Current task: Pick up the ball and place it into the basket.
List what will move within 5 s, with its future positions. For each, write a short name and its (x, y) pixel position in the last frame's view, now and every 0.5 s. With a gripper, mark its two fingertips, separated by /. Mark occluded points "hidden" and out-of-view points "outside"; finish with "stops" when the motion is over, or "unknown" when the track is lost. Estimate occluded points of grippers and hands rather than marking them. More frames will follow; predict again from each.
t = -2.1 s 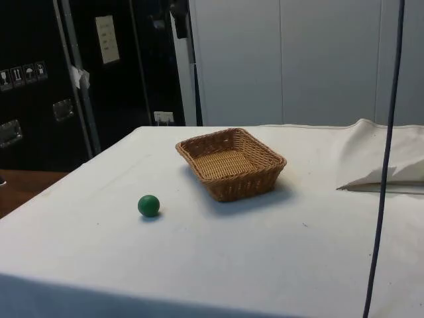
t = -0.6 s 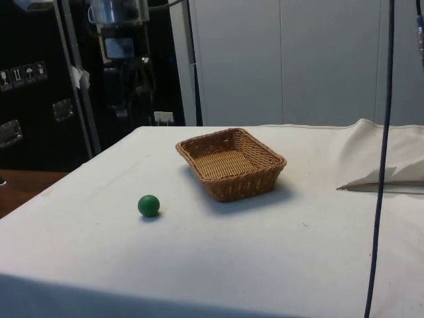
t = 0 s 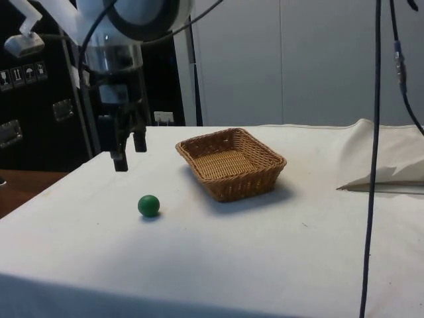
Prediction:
green ball: (148, 206) (148, 206) (148, 206) (148, 206) (149, 206) (150, 196) (152, 172) (155, 148) (162, 122) (171, 107) (184, 106)
black two-finger gripper: (121, 169)/(140, 150) (138, 189)/(154, 169) (141, 204)/(156, 184) (141, 215)/(154, 195) (143, 216)/(154, 199) (145, 206)/(153, 192) (147, 183)/(155, 170) (150, 158)/(158, 147) (156, 132)/(164, 121) (165, 117)/(173, 106) (180, 116)/(187, 106)

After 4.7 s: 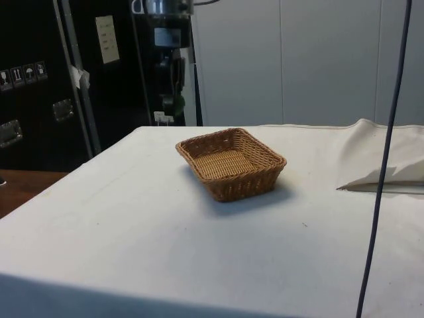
green ball: (175, 103) (191, 107) (208, 118) (222, 138) (224, 151) (225, 163) (218, 168) (211, 170) stops
black two-finger gripper: (170, 113)/(178, 103) (186, 117)/(193, 107) (205, 127)/(211, 117) (218, 147)/(224, 136) (221, 162)/(228, 149) (222, 174)/(230, 160) (220, 171)/(229, 156) (214, 161)/(226, 146) (202, 139)/(215, 127) (190, 120)/(203, 111) (183, 111)/(195, 103)

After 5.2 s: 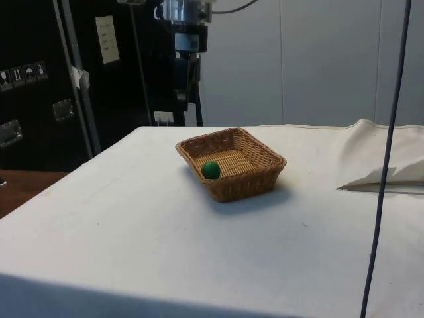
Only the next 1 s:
black two-finger gripper: (182, 109)/(193, 101) (163, 103)/(174, 94) (166, 114)/(177, 104)

